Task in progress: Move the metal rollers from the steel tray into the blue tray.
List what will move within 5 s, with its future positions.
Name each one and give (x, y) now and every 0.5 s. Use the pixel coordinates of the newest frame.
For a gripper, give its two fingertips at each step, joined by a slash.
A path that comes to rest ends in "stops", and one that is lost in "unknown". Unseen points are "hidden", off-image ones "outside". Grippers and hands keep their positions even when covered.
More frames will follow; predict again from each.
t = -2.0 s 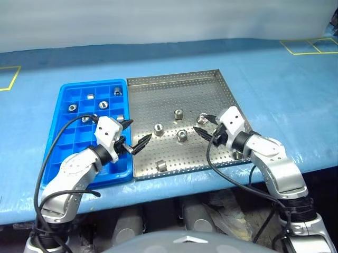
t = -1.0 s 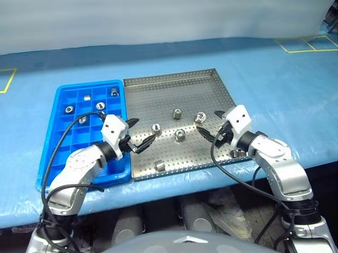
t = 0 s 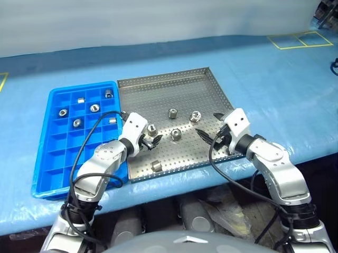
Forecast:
metal roller: (152, 130) (151, 130) (150, 130) (151, 130) (150, 130) (147, 125) (77, 127) (62, 135) (67, 132) (65, 139) (53, 149)
metal roller: (173, 113) (172, 113) (171, 113) (170, 113) (170, 113) (169, 113) (174, 113) (184, 114) (185, 114) (180, 114) (169, 113)
metal roller: (176, 134) (175, 134) (174, 134) (174, 134) (173, 134) (173, 134) (178, 134) (186, 136) (186, 136) (182, 136) (173, 135)
metal roller: (156, 166) (156, 166) (155, 166) (155, 166) (155, 166) (154, 167) (158, 166) (164, 166) (165, 166) (161, 166) (155, 167)
metal roller: (195, 116) (195, 116) (194, 116) (193, 115) (192, 115) (191, 115) (197, 117) (206, 120) (206, 120) (201, 119) (191, 116)
perforated steel tray: (177, 120) (177, 120) (176, 120) (175, 120) (174, 120) (174, 120) (179, 120) (189, 121) (189, 122) (184, 121) (174, 120)
left gripper: (145, 121)/(163, 135) (144, 120)/(161, 131) (144, 124)/(163, 134) (146, 128)/(160, 132) (145, 128)/(159, 132) (143, 123)/(155, 126) (71, 126)/(86, 127) (55, 135)/(71, 135) (59, 130)/(78, 130) (78, 125)/(101, 126) (125, 116)/(146, 120)
right gripper: (213, 114)/(195, 129) (213, 113)/(195, 127) (215, 112)/(195, 125) (215, 110)/(196, 124) (215, 110)/(196, 123) (216, 110)/(196, 123) (207, 111)/(189, 126) (200, 110)/(184, 126) (200, 110)/(183, 126) (205, 111)/(187, 126) (216, 110)/(197, 125)

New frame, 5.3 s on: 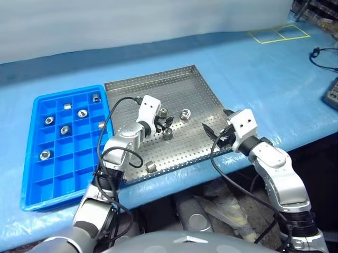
metal roller: (45, 155) (40, 160) (39, 160) (39, 160) (38, 161) hidden hidden (72, 135) (68, 137) (55, 148) (44, 157)
metal roller: (163, 113) (162, 112) hidden (161, 112) (137, 107) (93, 134) (64, 161) (57, 169) (62, 174) (50, 186) (40, 197)
metal roller: (167, 134) (163, 134) (163, 134) (163, 134) (162, 134) (169, 134) (181, 135) (188, 136) (185, 136) (174, 134) (165, 134)
metal roller: (151, 167) (147, 168) (147, 168) (147, 168) (147, 168) (152, 167) (161, 166) (166, 166) (164, 166) (155, 167) (149, 168)
metal roller: (185, 114) (181, 114) (180, 113) (180, 113) (179, 113) (187, 115) hidden hidden (204, 120) (192, 117) (183, 114)
perforated steel tray: (168, 119) (163, 119) (163, 119) (163, 119) (162, 119) (170, 119) (183, 121) (191, 122) (187, 122) (175, 120) (165, 120)
left gripper: (154, 111)/(173, 117) (153, 110)/(170, 116) (153, 110)/(169, 115) (155, 111)/(168, 114) (132, 105)/(147, 109) (87, 130)/(105, 136) (58, 157)/(77, 162) (48, 161)/(70, 166) (59, 146)/(84, 152) (124, 137)/(140, 149) (156, 130)/(167, 144)
right gripper: (223, 110)/(202, 124) (224, 110)/(203, 123) (224, 108)/(203, 122) (224, 108)/(203, 121) (219, 110)/(199, 124) (205, 113)/(187, 129) (194, 114)/(178, 130) (192, 112)/(176, 130) (197, 112)/(181, 128) (209, 113)/(191, 130) (214, 114)/(195, 130)

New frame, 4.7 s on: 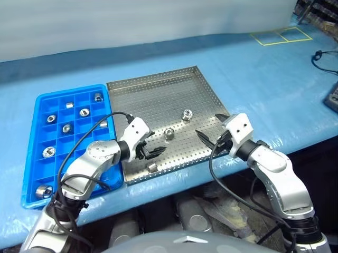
metal roller: (49, 152) (40, 160) (40, 160) (40, 160) hidden hidden hidden hidden (62, 144) (60, 145) (64, 143)
metal roller: (44, 192) (37, 201) (37, 201) (37, 201) hidden hidden hidden hidden (55, 181) (54, 183) (57, 180)
metal roller: (169, 134) (163, 134) (162, 132) (151, 130) (120, 137) (90, 143) (81, 144) hidden (79, 159) (77, 160) (81, 157)
metal roller: (152, 167) (147, 168) (147, 168) (149, 168) (156, 167) (162, 166) (165, 166) (165, 166) (160, 166) stops
metal roller: hidden hidden hidden hidden hidden hidden hidden (246, 155) (237, 150) (230, 151) (215, 155)
metal roller: (187, 115) (180, 114) (180, 114) (182, 114) (192, 117) (202, 119) (205, 120) (206, 120) (198, 117) (196, 117) (200, 119)
perforated steel tray: (170, 120) (162, 120) (162, 120) (165, 120) (175, 121) (185, 121) (188, 122) (189, 122) (180, 120) (179, 121) (182, 122)
left gripper: (155, 132)/(166, 148) (157, 129)/(168, 142) (158, 127)/(167, 137) (146, 126)/(157, 134) (115, 133)/(127, 139) (83, 140)/(98, 145) (82, 133)/(100, 140) (98, 115)/(122, 127) (147, 121)/(168, 137) (153, 123)/(172, 138) (153, 123)/(172, 138)
right gripper: (215, 114)/(195, 130) (214, 113)/(194, 129) (213, 111)/(194, 127) (210, 111)/(190, 127) (202, 111)/(185, 127) (195, 111)/(179, 128) (199, 110)/(183, 128) (213, 109)/(198, 127) (237, 114)/(234, 139) (225, 126)/(231, 151) (212, 132)/(223, 156)

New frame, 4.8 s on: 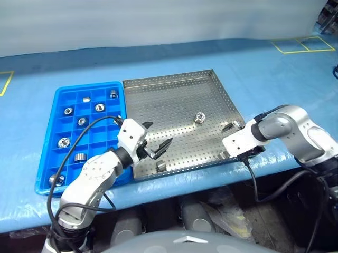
metal roller: (64, 143) (65, 142) (66, 142) (66, 141) (67, 141) (66, 142) (67, 141) (69, 140) (70, 139) (69, 139) (71, 138)
metal roller: (161, 167) (161, 168) (162, 169) (163, 170) (164, 170) (162, 170) (164, 170) (165, 174) (166, 176) (147, 135) (121, 106)
metal roller: (226, 154) (203, 155) (181, 156) (161, 157) (145, 155) (140, 154) (140, 155) (142, 157) stops
metal roller: (200, 118) (201, 119) (202, 121) (204, 121) hidden (204, 121) (205, 122) hidden (210, 126) hidden (210, 126)
perforated steel tray: (182, 121) (183, 122) (185, 123) (186, 124) (187, 124) (186, 123) (187, 124) (190, 127) stops
left gripper: (153, 123)/(173, 138) (152, 123)/(172, 138) (151, 122)/(171, 138) (146, 121)/(165, 136) (127, 115)/(148, 128) (125, 114)/(146, 127) (126, 115)/(147, 128) (125, 116)/(146, 129) (123, 116)/(145, 128) (111, 113)/(134, 124) (87, 120)/(112, 129)
right gripper: (222, 131)/(232, 154) (201, 133)/(211, 157) (180, 136)/(190, 160) (162, 134)/(171, 158) (152, 124)/(156, 151) (159, 142)/(174, 163) (159, 154)/(178, 173) (157, 165)/(175, 178) (158, 173)/(172, 180) (144, 130)/(149, 140) (122, 100)/(121, 113)

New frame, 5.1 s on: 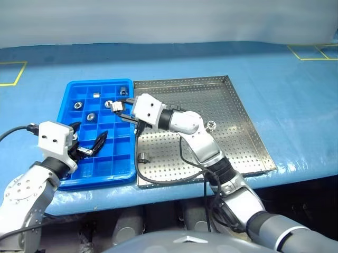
metal roller: (72, 138) (81, 131) (82, 129) (82, 129) (83, 129) (89, 125) (84, 128) (78, 131) stops
metal roller: hidden (94, 147) (95, 145) (95, 145) (96, 144) (101, 142) (96, 145) (91, 148) stops
metal roller: (117, 106) (103, 120) (117, 118) (117, 119) (116, 121) (116, 119) (114, 123) (111, 128) stops
metal roller: (144, 158) (149, 156) (148, 155) (148, 155) (149, 155) (153, 154) (149, 155) (146, 156) stops
metal roller: (210, 126) (217, 129) (218, 130) (217, 130) (218, 130) (223, 133) hidden hidden (215, 129) stops
perforated steel tray: (193, 128) (200, 129) (200, 129) (200, 129) (201, 129) (206, 130) (202, 129) (198, 128) stops
left gripper: (81, 122)/(107, 131) (70, 136)/(99, 143) (80, 134)/(108, 142) (83, 130)/(112, 139) (82, 140)/(111, 145) (76, 145)/(106, 150) (80, 135)/(108, 143) (84, 125)/(110, 135) (82, 126)/(108, 136) stops
right gripper: (118, 100)/(116, 113) (105, 113)/(102, 125) (119, 113)/(115, 123) (119, 113)/(115, 124) (118, 114)/(114, 125) (119, 113)/(114, 124) (138, 115)/(135, 129) (158, 117)/(156, 135) (148, 138)/(146, 156) (146, 143)/(143, 159) (146, 147)/(141, 157)

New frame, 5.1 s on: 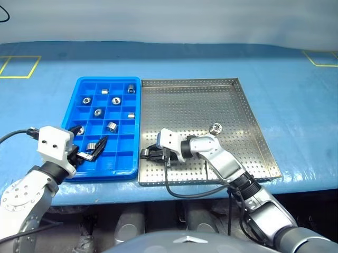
metal roller: (80, 130) (79, 131) (79, 130) (85, 127) (87, 126) (81, 129) (76, 132) (71, 135) stops
metal roller: hidden hidden (69, 164) (73, 160) (76, 158) hidden hidden hidden hidden hidden hidden
metal roller: (92, 147) (91, 147) (92, 147) (97, 144) (99, 142) (94, 146) (89, 149) (85, 151) (85, 151) (85, 151) hidden
metal roller: (112, 127) (111, 127) (112, 126) (117, 125) (120, 124) hidden hidden hidden hidden (106, 129) (104, 131)
metal roller: (146, 153) (153, 116) (102, 146) (104, 152) (108, 158) hidden hidden hidden hidden hidden hidden
metal roller: (215, 129) hidden (215, 129) (220, 131) (222, 132) (218, 130) (213, 127) (210, 126) (209, 126) (209, 126) (199, 114)
perforated steel tray: (199, 128) (198, 128) (199, 128) (203, 129) (205, 130) (200, 129) (196, 128) (192, 128) stops
left gripper: (82, 126)/(108, 136) (81, 126)/(107, 136) (55, 139)/(86, 143) (65, 159)/(94, 165) (77, 164)/(104, 172) (97, 150)/(122, 160) (117, 135)/(139, 148) (129, 127)/(149, 141) (128, 127)/(148, 141) (128, 128)/(147, 142) (119, 129)/(139, 141)
right gripper: (146, 148)/(141, 157) (154, 111)/(151, 121) (105, 140)/(106, 152) (108, 146)/(107, 157) (118, 150)/(115, 160) (155, 137)/(149, 145) (191, 123)/(183, 130) (213, 117)/(203, 123) (211, 119)/(202, 125) (210, 122)/(200, 128) (204, 111)/(191, 117)

